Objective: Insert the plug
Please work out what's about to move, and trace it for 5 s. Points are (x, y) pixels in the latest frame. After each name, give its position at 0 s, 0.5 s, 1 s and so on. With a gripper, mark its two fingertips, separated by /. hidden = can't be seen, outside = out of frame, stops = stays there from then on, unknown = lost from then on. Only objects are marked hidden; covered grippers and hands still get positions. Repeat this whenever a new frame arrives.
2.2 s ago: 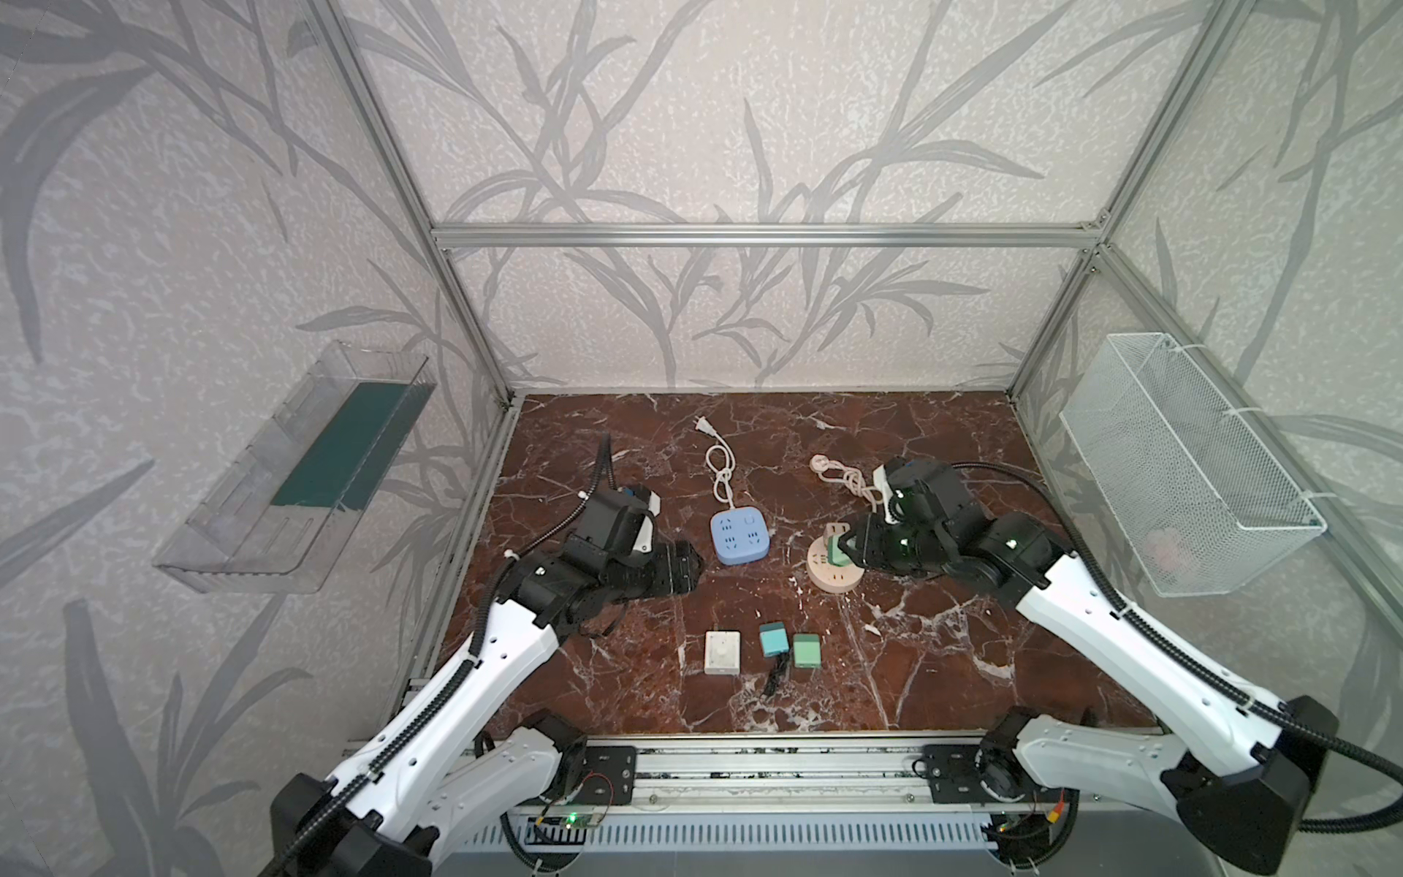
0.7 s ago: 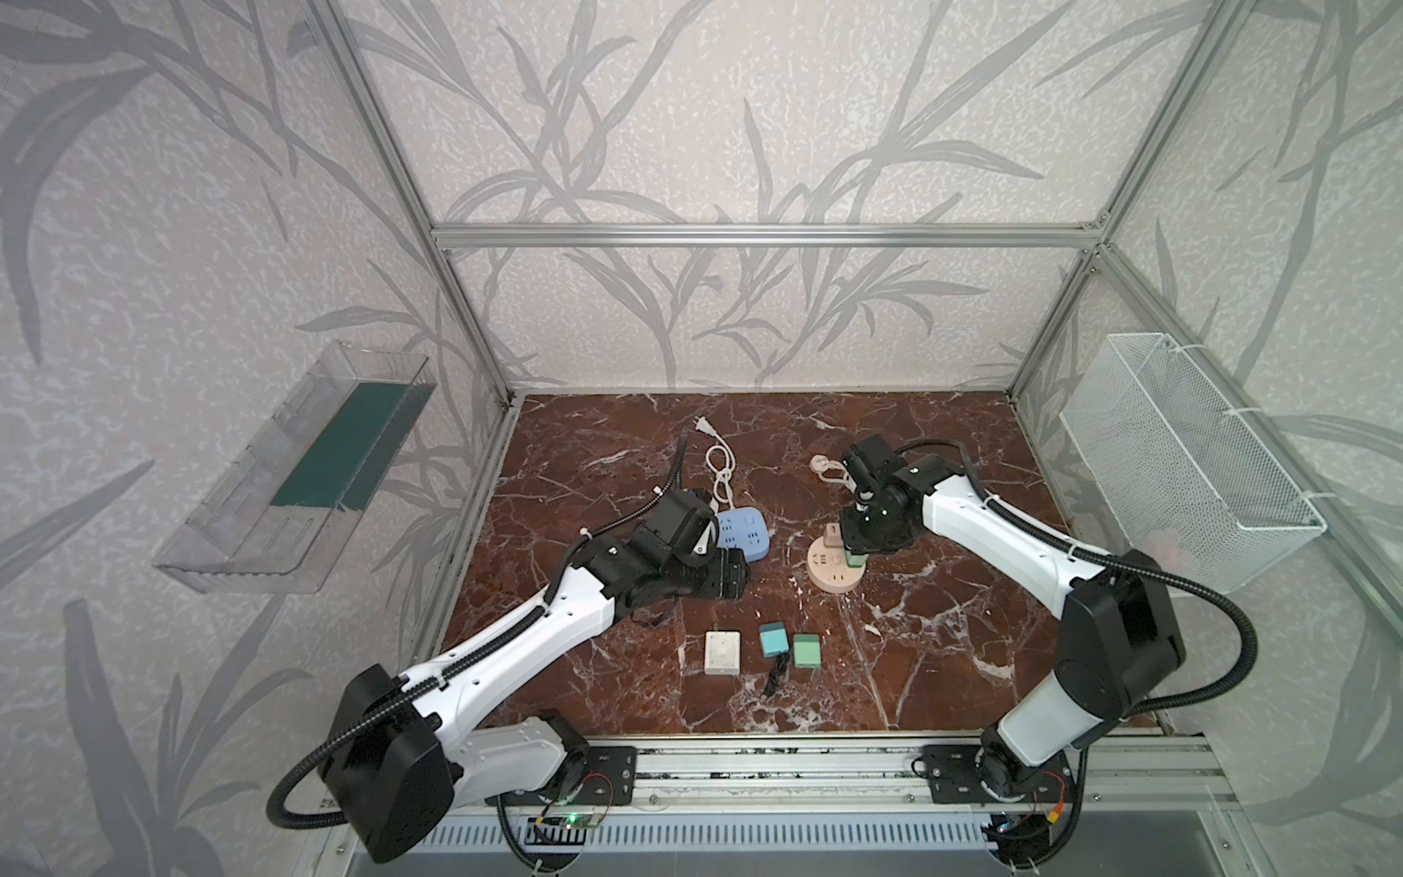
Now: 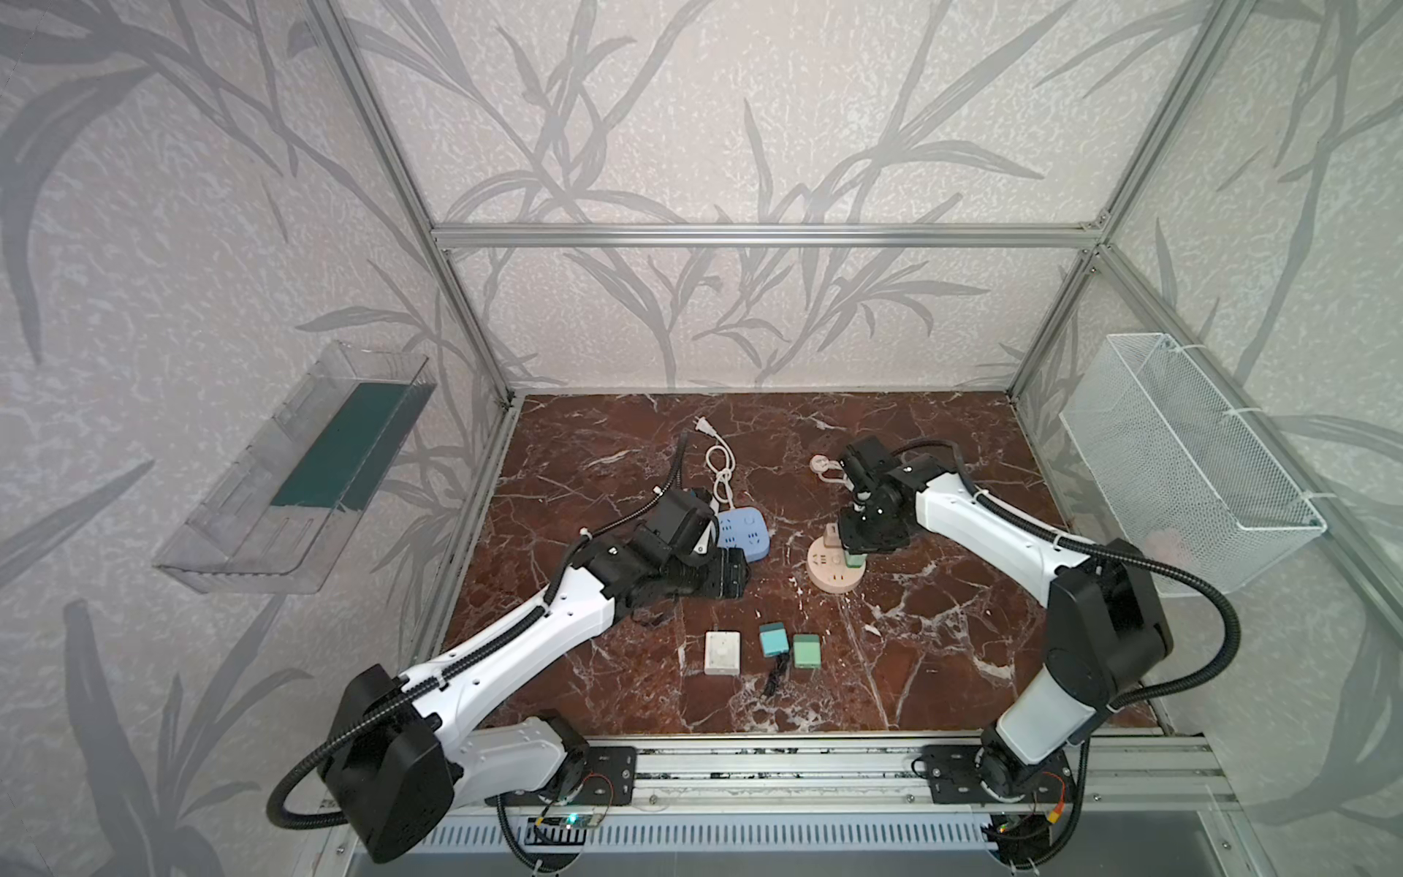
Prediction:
robot's right gripper: (849, 546)/(864, 546) (852, 545)/(866, 545) (850, 546)/(864, 546) (849, 548)/(864, 549) (847, 549)/(861, 549) (843, 557)/(857, 557) (843, 558)/(857, 557) (843, 557)/(858, 557) (842, 552)/(859, 552) (843, 547)/(870, 547) (824, 599)/(857, 594)

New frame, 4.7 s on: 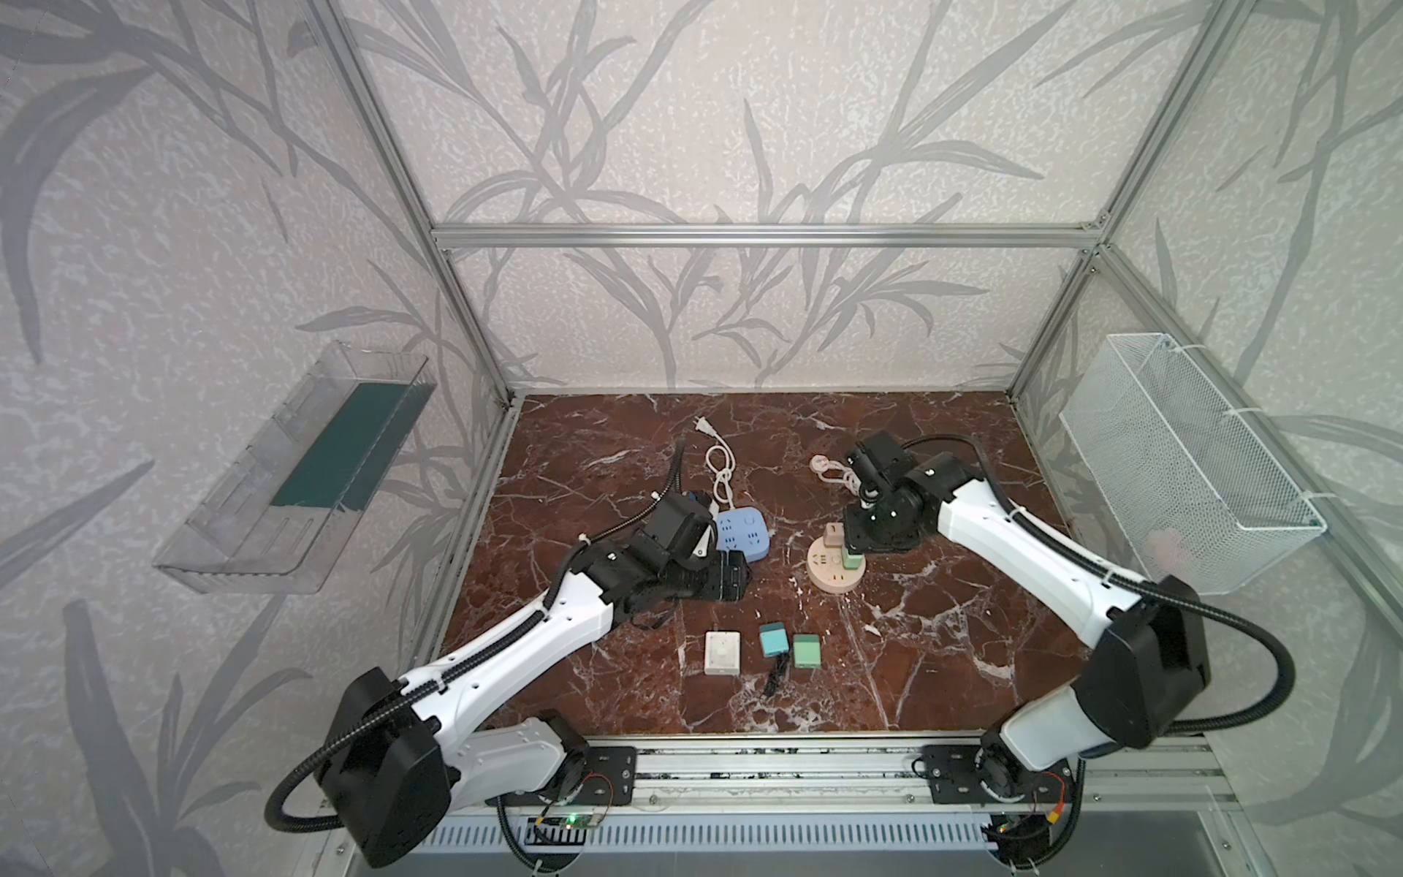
robot's left gripper: (705, 575)/(751, 576) (709, 574)/(755, 575) (708, 576)/(753, 577) (708, 577)/(753, 578) (710, 579)/(754, 579) (710, 579)/(755, 579) (711, 579)/(756, 578) (709, 582)/(753, 581) (723, 593)/(761, 592) (752, 600)/(780, 600) (768, 597)/(789, 595)
robot's right gripper: (844, 545)/(872, 544) (818, 615)/(854, 610) (793, 641)/(828, 635) (791, 645)/(824, 640) (792, 651)/(821, 646) (791, 656)/(821, 650) (793, 660)/(820, 655) (801, 660)/(825, 655) (792, 639)/(814, 629) (782, 622)/(802, 607) (781, 617)/(800, 602)

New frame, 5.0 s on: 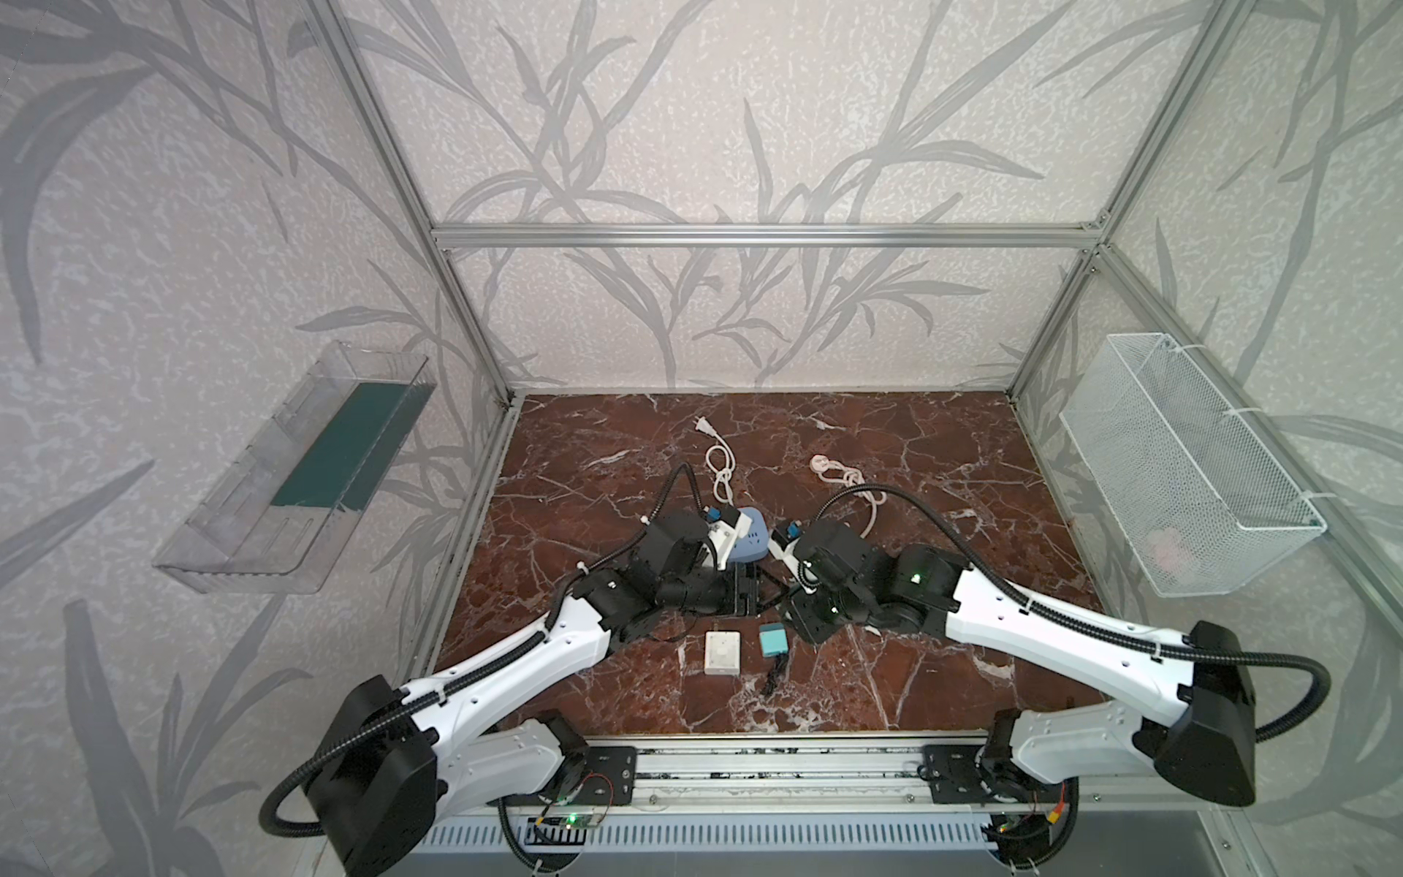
light green plug: hidden hidden hidden hidden (767, 589) (756, 530) (756, 506) (756, 506) (758, 502) (758, 502) (769, 522)
robot's left gripper: (768, 597)/(789, 595) (779, 599)/(791, 596) (783, 596)/(792, 594) (782, 596)/(789, 594) (761, 582)/(767, 579) (738, 525)/(742, 521) (741, 504)/(743, 500) (743, 505)/(744, 502) (749, 505)/(750, 501) (750, 505)/(751, 500) (720, 519)/(739, 498)
robot's right gripper: (781, 617)/(800, 602) (780, 615)/(800, 600) (779, 613)/(799, 598) (777, 614)/(797, 599) (776, 581)/(812, 563) (784, 550)/(802, 552) (773, 516)/(782, 523) (761, 509)/(768, 517) (760, 505)/(763, 510) (760, 506)/(763, 511) (772, 523)/(777, 528)

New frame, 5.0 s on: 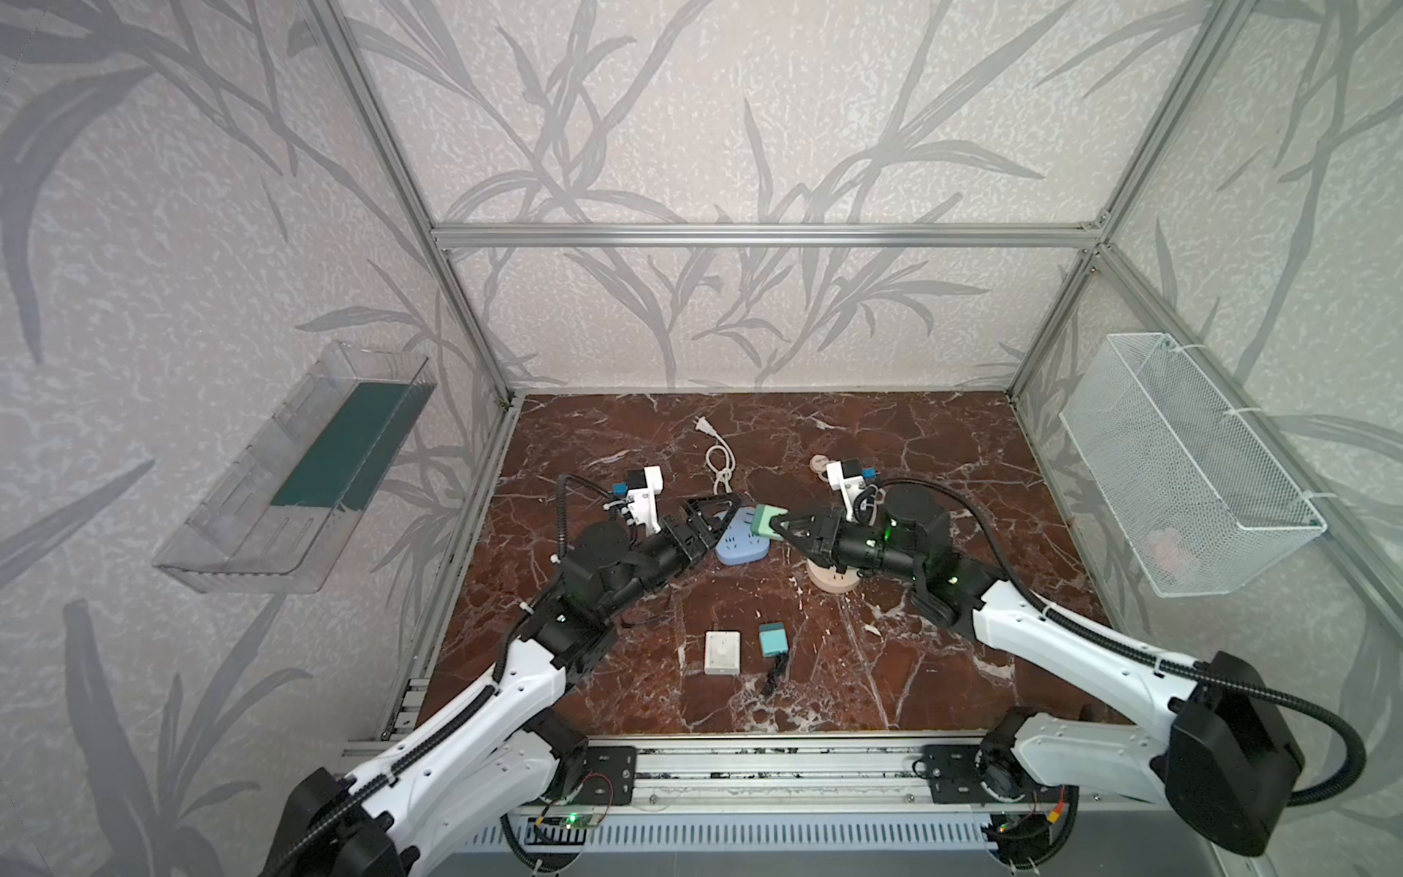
light green plug: (769, 522) (789, 532) (809, 542) (825, 550) stops
robot's left gripper: (720, 519)/(739, 498) (706, 529)/(738, 514) (698, 544)/(738, 533) (697, 549)/(737, 539) (696, 551)/(736, 541) (696, 552)/(736, 542) stops
robot's right gripper: (772, 523)/(777, 528) (790, 538)/(798, 543) (813, 534)/(826, 538) (819, 549)/(834, 551) (826, 541)/(841, 542) (825, 551)/(840, 551) stops

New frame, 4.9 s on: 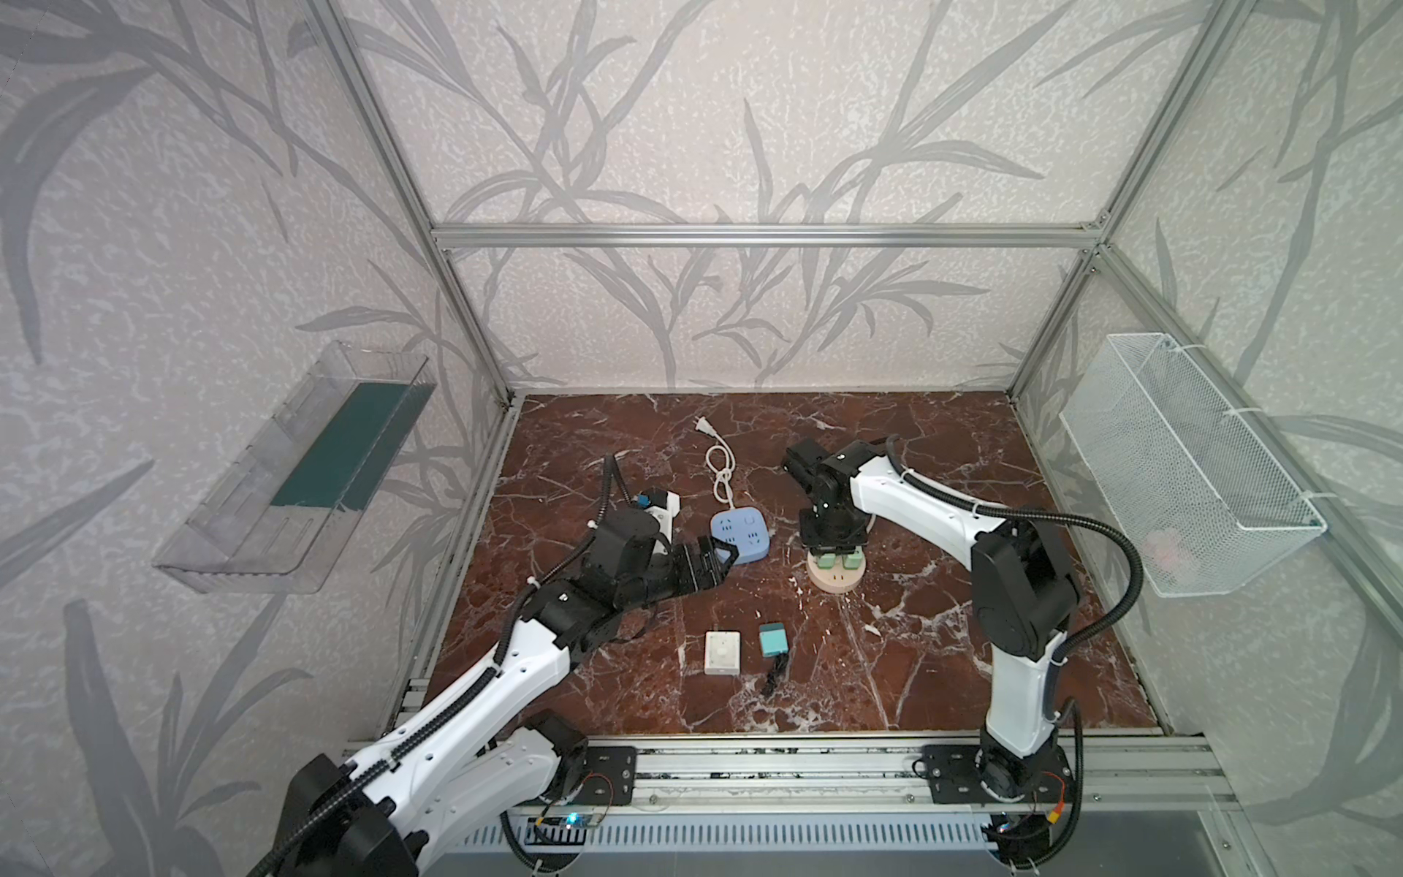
robot's right gripper: (819, 553)/(834, 553) (819, 557)/(833, 557) (819, 559)/(833, 559) (818, 554)/(834, 554) (816, 553)/(839, 554) (805, 559)/(830, 558) (774, 620)/(800, 614) (762, 643)/(793, 636) stops

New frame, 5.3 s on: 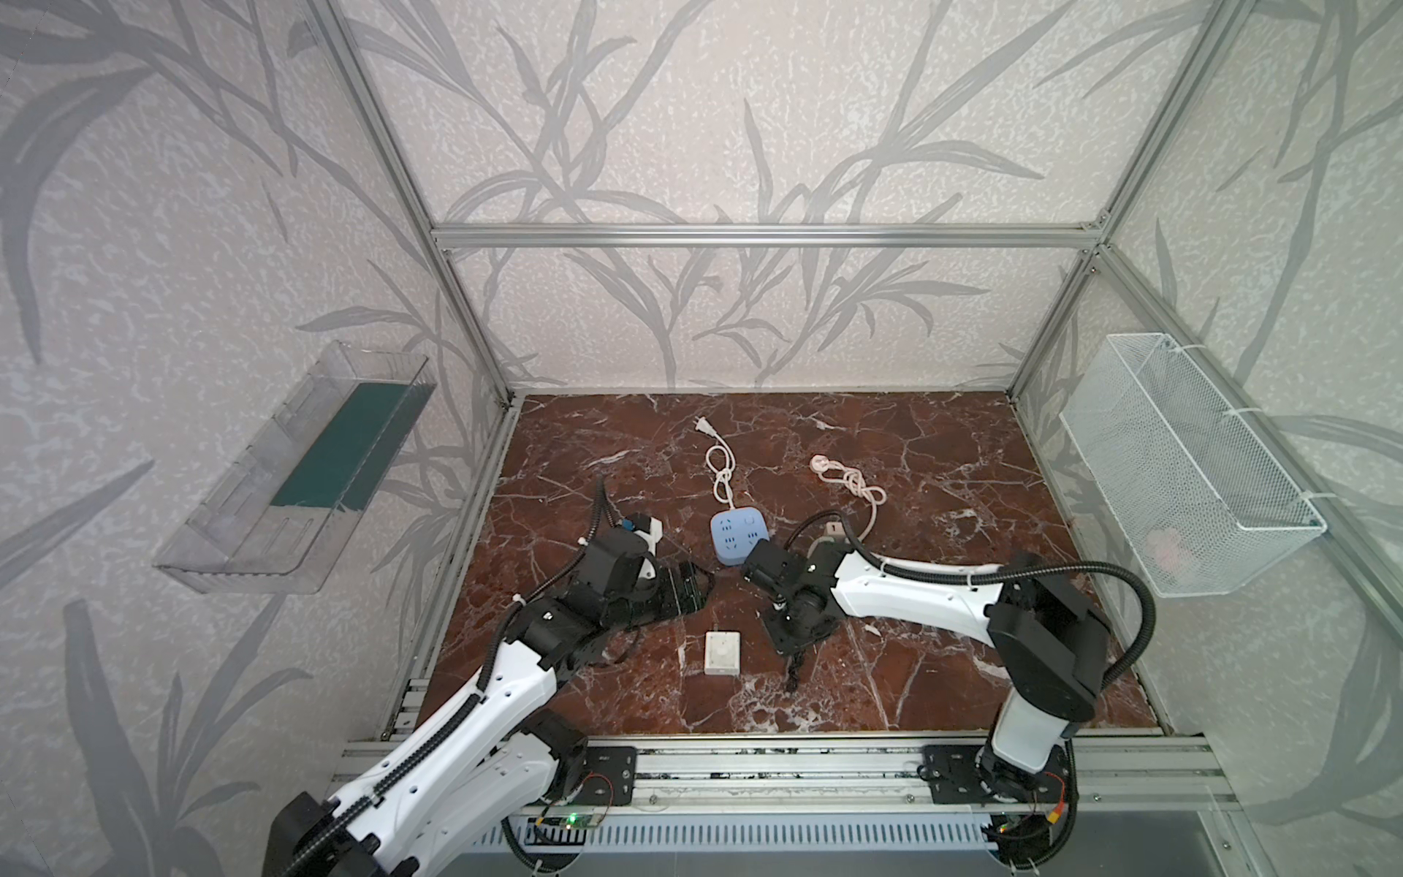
teal plug: hidden hidden (772, 610) hidden hidden hidden hidden hidden (753, 574) (758, 554) (761, 544)
robot's left gripper: (675, 591)/(714, 580) (691, 596)/(722, 588) (720, 599)/(744, 589) (732, 599)/(752, 590) (741, 600)/(754, 594) (743, 601)/(753, 597) (746, 601)/(753, 598) (743, 594)/(750, 590) (742, 563)/(747, 558) (745, 549)/(748, 543) (748, 535)/(750, 529)
robot's right gripper: (775, 648)/(798, 638) (774, 631)/(793, 615) (764, 626)/(782, 608) (750, 621)/(767, 603) (740, 627)/(757, 608) (744, 626)/(761, 607) (745, 625)/(762, 606) (736, 625)/(763, 597) (771, 594)/(808, 564) (771, 567)/(808, 537) (766, 561)/(801, 528)

